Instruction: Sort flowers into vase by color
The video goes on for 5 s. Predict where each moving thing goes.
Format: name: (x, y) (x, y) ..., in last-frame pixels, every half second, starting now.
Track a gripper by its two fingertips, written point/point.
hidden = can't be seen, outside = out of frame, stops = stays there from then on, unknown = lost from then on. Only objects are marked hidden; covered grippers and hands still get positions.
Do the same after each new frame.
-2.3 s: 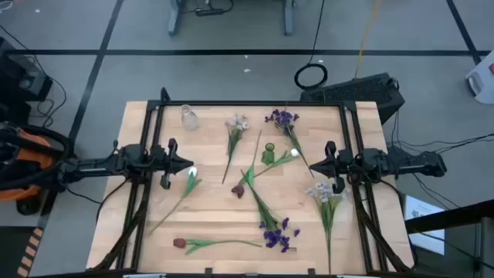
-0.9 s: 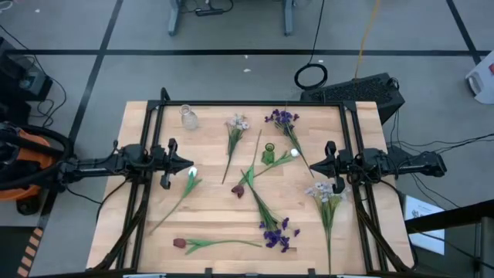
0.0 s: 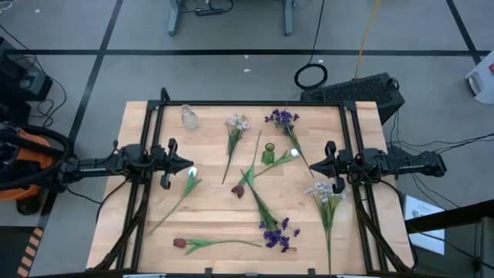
pale blue-white flower bunch: (327, 212) (327, 212) (327, 212) (327, 212) (327, 212) (326, 212) (318, 205) (307, 178) (305, 143) (297, 124) (296, 118)
robot's right gripper: (310, 167)/(310, 167) (309, 145)/(309, 145) (325, 145)/(325, 145) (323, 185)/(328, 184) (318, 218)/(330, 216) (320, 220)/(334, 217) (324, 219)/(325, 219) (302, 182)/(302, 182) (301, 149)/(301, 149) (288, 134)/(288, 134) (291, 120)/(291, 120)

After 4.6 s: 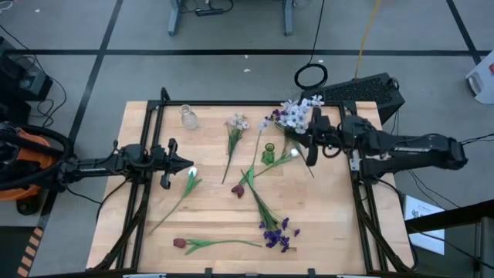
pale blue-white flower bunch: (295, 120) (297, 118) (298, 115) (299, 113) (299, 113) (297, 112) (290, 117) (278, 126) (275, 126) stops
robot's right gripper: (285, 132)/(285, 132) (291, 119)/(291, 119) (286, 119)/(286, 119) (288, 117)/(288, 116) (287, 118)/(287, 118) (288, 118)/(288, 118) (280, 125)/(280, 125) (271, 137)/(271, 136) (268, 144)/(269, 139) (285, 145)/(287, 137) (317, 155)/(317, 154)

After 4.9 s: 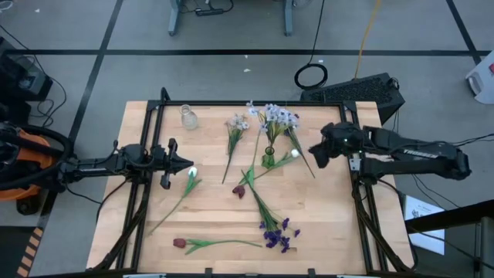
white tulip: (181, 195) (181, 195) (181, 195) (181, 195) (181, 195) (181, 195) (181, 195) (198, 170) (214, 145) (227, 121) (239, 123)
robot's left gripper: (193, 164)/(193, 165) (193, 164)/(193, 165) (194, 164)/(194, 165) (197, 163)/(197, 163) (190, 183)/(190, 183) (186, 190)/(187, 190) (185, 185)/(189, 188) (191, 188)/(193, 190) (219, 171)/(219, 171) (235, 119)/(235, 120) (247, 123)/(247, 123)
robot's right gripper: (309, 151)/(311, 150) (329, 166)/(330, 166) (317, 162)/(317, 162) (312, 162)/(312, 162) (319, 171)/(319, 171) (325, 184)/(325, 184) (321, 189)/(321, 189) (320, 188)/(320, 188) (319, 185)/(319, 185) (316, 183)/(316, 183) (315, 183)/(315, 183)

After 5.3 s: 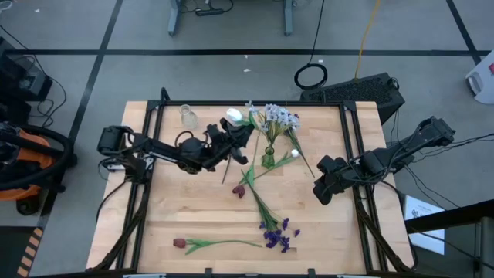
pale blue-white flower bunch: (272, 126) (272, 126) (269, 125) (263, 126) (262, 126) (262, 126) (262, 126) (262, 126) (256, 128) (250, 131) (248, 132)
white tulip: (247, 124) (257, 131) (266, 138) (266, 140) (267, 145) (269, 158) (274, 147) (279, 137) (277, 135) stops
purple flower bunch: (289, 134) (289, 134) (289, 134) (289, 134) (289, 134) (289, 134) (289, 134) (289, 134) (289, 135) (289, 136) (304, 126)
green glass vase: (268, 158) (268, 158) (266, 158) (264, 158) (263, 158) (263, 158) (263, 158) (263, 158) (260, 159) stops
robot's left gripper: (254, 123)/(255, 123) (263, 131)/(263, 132) (271, 138)/(271, 139) (268, 137)/(271, 140) (263, 138)/(267, 144) (246, 150)/(249, 155) (241, 161)/(244, 167) (235, 165)/(239, 170) stops
robot's right gripper: (315, 183)/(315, 183) (315, 183)/(315, 183) (315, 181)/(315, 181) (314, 182)/(314, 182) (314, 181)/(314, 181) (310, 165)/(310, 165) (303, 146)/(308, 143) (296, 150)/(301, 145) (293, 150)/(298, 146) (298, 146)/(300, 145) (312, 137)/(312, 137)

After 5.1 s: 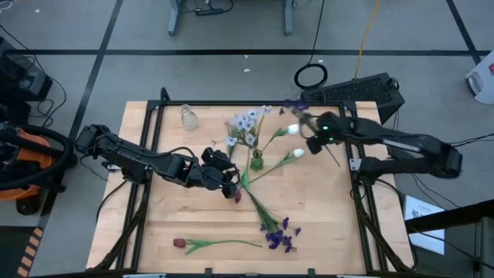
purple flower bunch: (308, 124) (336, 99) (316, 98) (288, 103) (259, 112) (244, 116) (245, 117) (217, 103) (182, 86) (163, 74) (167, 77)
robot's left gripper: (236, 165)/(239, 170) (247, 162)/(250, 167) (259, 153)/(262, 159) (274, 148)/(276, 155) (275, 147)/(277, 154) (275, 144)/(277, 150) (276, 147)/(276, 148) (261, 140)/(261, 141) (205, 102)/(205, 102) (191, 96)/(192, 96) (187, 94)/(188, 94)
robot's right gripper: (317, 135)/(317, 135) (335, 121)/(335, 121) (328, 118)/(328, 118) (290, 135)/(290, 135) (272, 134)/(272, 134) (267, 136)/(267, 136) (266, 136)/(266, 136) (270, 135)/(270, 133) (294, 123)/(293, 120) (328, 122)/(330, 120) (335, 129)/(338, 128)

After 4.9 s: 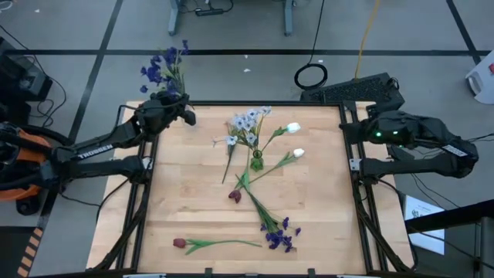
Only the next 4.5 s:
purple flower bunch: (168, 77) (164, 75) (166, 76) (170, 81) (173, 87) stops
robot's left gripper: (188, 95)/(189, 95) (183, 93)/(184, 93) (181, 95)/(182, 95) (184, 105)/(184, 105) (185, 108)/(187, 109) (183, 113)/(188, 115) (178, 115)/(183, 116) (190, 129)/(193, 130) (201, 149)/(203, 149) (215, 164)/(216, 165)
robot's right gripper: (338, 127)/(340, 126) (332, 133)/(334, 132) (332, 133)/(334, 132) (328, 132)/(331, 131) (327, 132)/(330, 131) (326, 132)/(329, 132) (328, 133)/(331, 133) stops

